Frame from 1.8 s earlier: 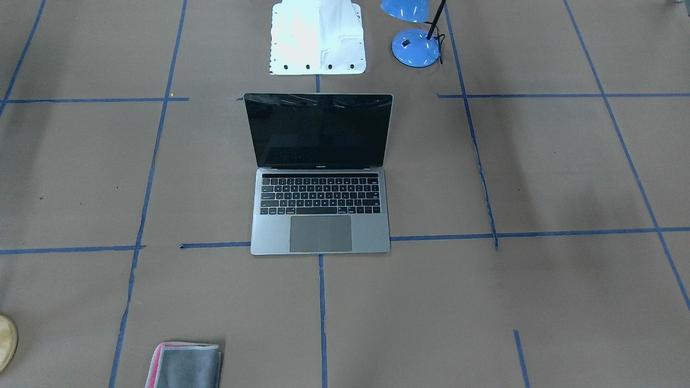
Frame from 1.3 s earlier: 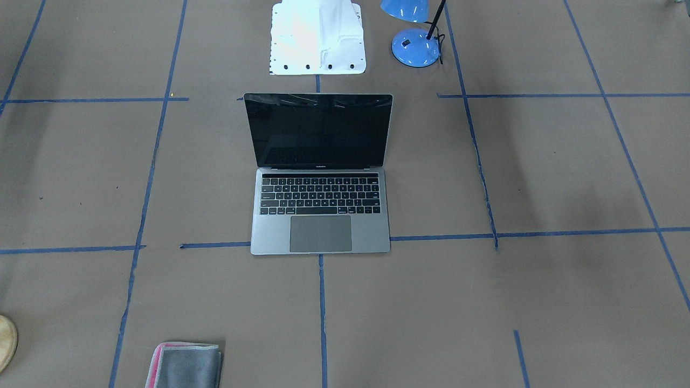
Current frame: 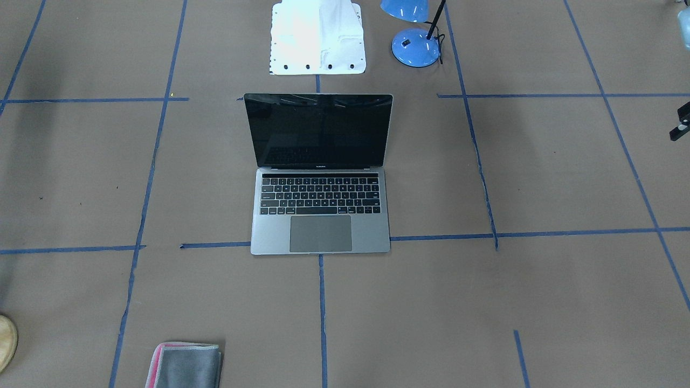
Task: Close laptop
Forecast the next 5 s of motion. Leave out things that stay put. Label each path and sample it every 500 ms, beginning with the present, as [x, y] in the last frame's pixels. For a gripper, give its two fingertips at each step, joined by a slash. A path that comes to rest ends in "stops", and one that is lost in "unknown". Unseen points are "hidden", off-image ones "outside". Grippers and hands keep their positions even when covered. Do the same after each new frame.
robot's left gripper: outside/[671, 133] [636, 153]/[597, 138] [555, 146]/[522, 132] [490, 129]/[459, 113] [442, 114]/[413, 98] [393, 100]/[368, 86] [371, 96]/[370, 95] [369, 101]/[369, 101] [370, 107]/[369, 107] [376, 116]/[375, 116] [379, 126]/[379, 126]
robot's right gripper: outside [81, 149]/[53, 166] [146, 130]/[121, 146] [196, 111]/[172, 127] [227, 93]/[204, 110] [249, 91]/[236, 103] [270, 95]/[270, 95] [273, 101]/[273, 101] [270, 116]/[270, 116] [267, 121]/[267, 121] [265, 126]/[265, 126]

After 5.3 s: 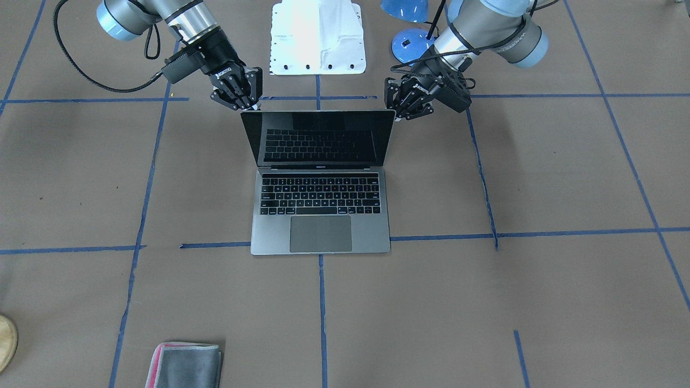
silver laptop: [320, 182] [320, 188] [320, 195] [320, 205] [320, 210] stops
robot's left gripper: [380, 129]/[380, 129] [384, 136]/[384, 136] [386, 149]/[386, 149] [385, 157]/[385, 157] [382, 173]/[382, 173] [382, 192]/[382, 192] [382, 201]/[382, 201] [384, 200]/[381, 200] [434, 195]/[401, 194] [525, 184]/[490, 179] [647, 175]/[606, 168]
robot's right gripper: [261, 132]/[261, 132] [257, 141]/[257, 141] [260, 151]/[260, 151] [261, 172]/[261, 172] [263, 191]/[263, 191] [266, 208]/[266, 208] [263, 218]/[263, 218] [264, 216]/[264, 216] [250, 203]/[225, 203] [173, 191]/[132, 194] [55, 181]/[9, 190]

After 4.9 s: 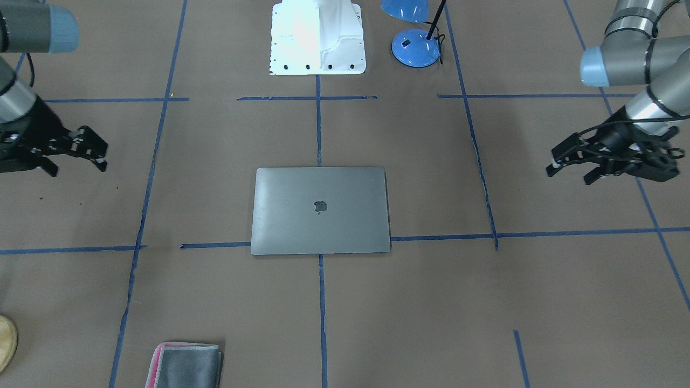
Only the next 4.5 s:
robot's left gripper: [612, 178]/[574, 171] outside outside outside stops
robot's right gripper: [85, 183]/[40, 191] outside outside outside stops

